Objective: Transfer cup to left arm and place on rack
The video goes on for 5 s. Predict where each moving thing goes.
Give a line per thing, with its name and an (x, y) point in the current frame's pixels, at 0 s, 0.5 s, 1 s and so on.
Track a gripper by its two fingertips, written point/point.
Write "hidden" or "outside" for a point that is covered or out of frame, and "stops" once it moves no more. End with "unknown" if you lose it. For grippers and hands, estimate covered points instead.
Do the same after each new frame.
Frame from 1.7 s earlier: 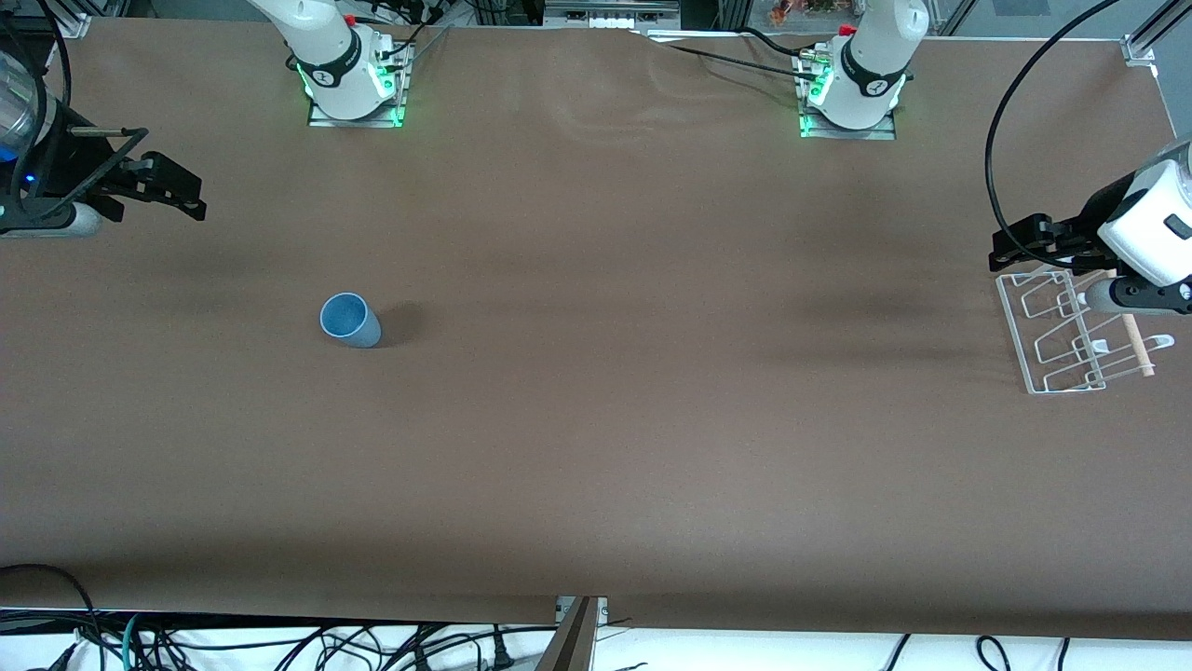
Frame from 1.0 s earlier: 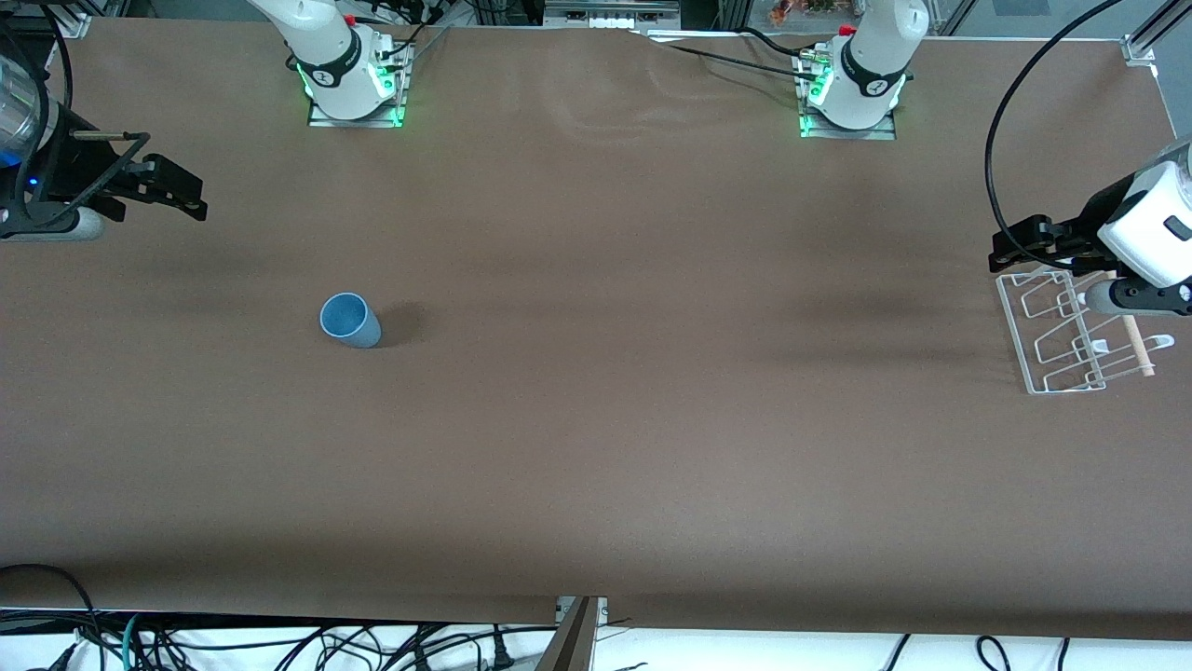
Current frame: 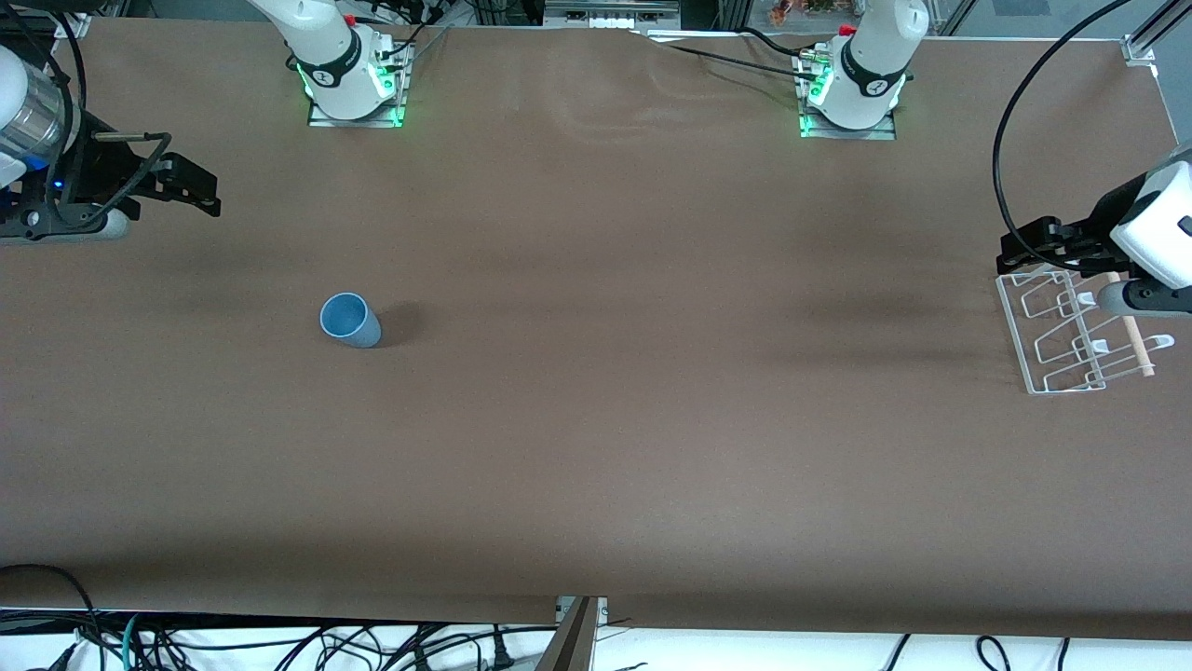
blue cup: (350, 321) (350, 321) (350, 321) (350, 321) (350, 321) (350, 321) (373, 316) (457, 300) (613, 279) (704, 278) (720, 287)
robot's left gripper: (1002, 265)/(1078, 268) (1013, 270)/(1089, 272) (994, 269)/(1070, 273) (960, 259)/(1031, 273) (888, 262)/(947, 298) (851, 281)/(894, 335) (811, 298)/(844, 356) (775, 295)/(799, 359) (755, 299)/(767, 364) (725, 289)/(733, 354) (731, 276)/(734, 343)
robot's right gripper: (141, 212)/(215, 209) (139, 216)/(213, 206) (181, 246)/(247, 238) (252, 311)/(306, 304) (282, 322)/(332, 315) (306, 323)/(334, 319) (337, 315)/(339, 314) (434, 299)/(436, 300) (597, 273)/(599, 274) (692, 265)/(694, 267) (710, 268)/(711, 270)

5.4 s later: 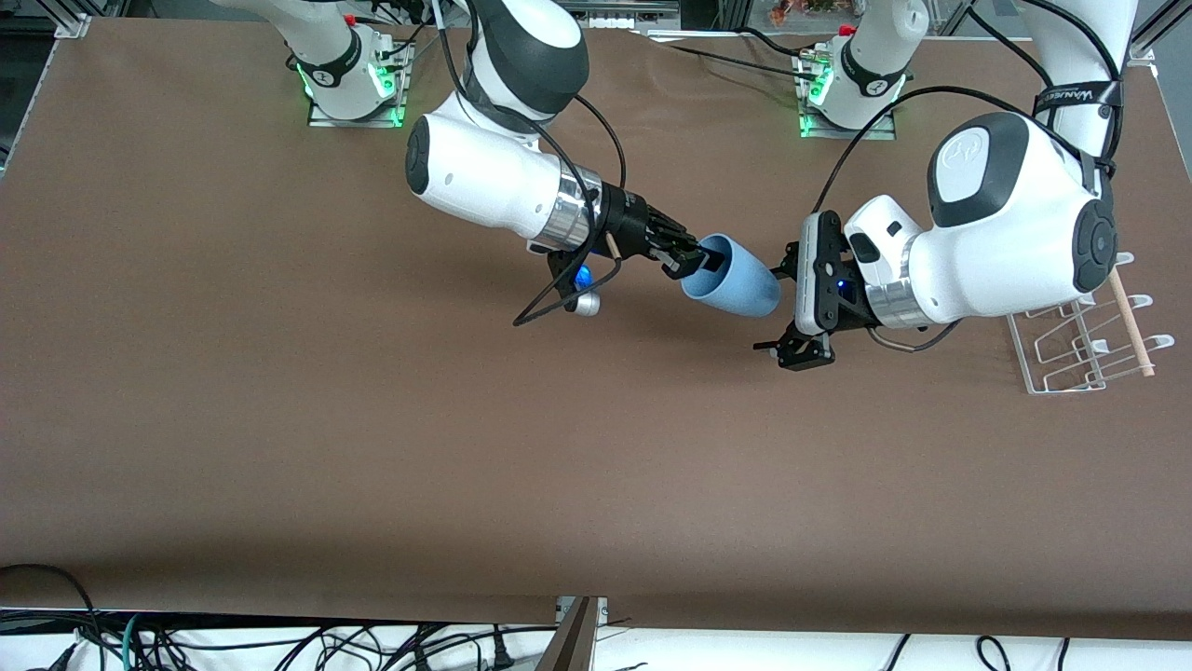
blue cup: (730, 278) (730, 278) (730, 278) (741, 283) (868, 303) hidden hidden hidden hidden hidden (1126, 248)
robot's left gripper: (762, 280)/(757, 346) (744, 265)/(735, 329) (737, 274)/(731, 319) (746, 279)/(742, 324) (869, 295)/(869, 342) (1051, 297)/(1058, 344) (1164, 288)/(1172, 334) outside outside (1189, 233)/(1186, 274) (1154, 231)/(1154, 270)
robot's right gripper: (718, 261)/(719, 263) (718, 261)/(719, 263) (718, 262)/(719, 263) (713, 259)/(723, 271) (623, 249)/(648, 291) (445, 185)/(477, 210) (267, 151)/(313, 156) (168, 184)/(233, 187) (126, 209)/(204, 213) (148, 211)/(222, 210) (131, 206)/(203, 204)

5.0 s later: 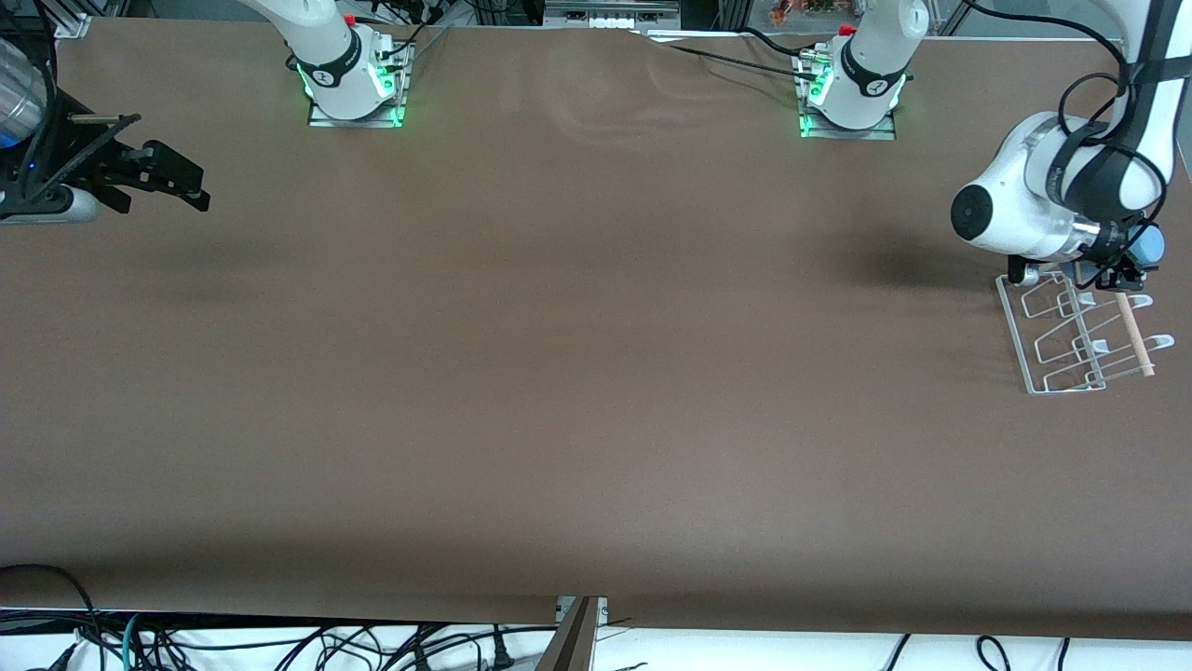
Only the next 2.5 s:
blue cup: (1127, 248) (1101, 249) (1053, 273) (1045, 278) stops
robot's left gripper: (1155, 231)/(1156, 270) (1128, 230)/(1130, 267) (1129, 225)/(1136, 275) (1124, 227)/(1175, 269) (1100, 213)/(1177, 240) (1036, 211)/(1110, 215)
robot's right gripper: (131, 206)/(204, 204) (140, 204)/(211, 205) (153, 213)/(224, 214) (160, 223)/(231, 223) stops

